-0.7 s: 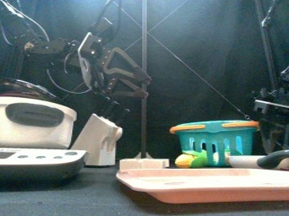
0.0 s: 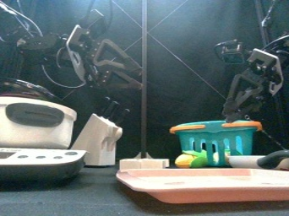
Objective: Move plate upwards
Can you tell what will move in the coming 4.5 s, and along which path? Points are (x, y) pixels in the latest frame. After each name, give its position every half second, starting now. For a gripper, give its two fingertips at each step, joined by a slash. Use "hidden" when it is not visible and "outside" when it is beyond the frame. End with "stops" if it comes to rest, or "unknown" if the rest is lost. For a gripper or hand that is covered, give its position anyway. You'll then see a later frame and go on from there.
pink plastic tray: (220, 183) (220, 183) (220, 183) (215, 182) (206, 180) (194, 176) (191, 174) (188, 175) (199, 175) (209, 176)
left gripper: (142, 72)/(142, 87) (140, 72)/(140, 87) (137, 72)/(138, 87) stops
right gripper: (228, 122)/(224, 115) (228, 142)/(222, 135) (227, 162)/(220, 156) (225, 172)/(219, 167) (221, 175)/(217, 171) (210, 173)/(208, 170) (208, 171)/(206, 169) (209, 171)/(206, 169) (220, 171)/(217, 168) (229, 170)/(226, 168)

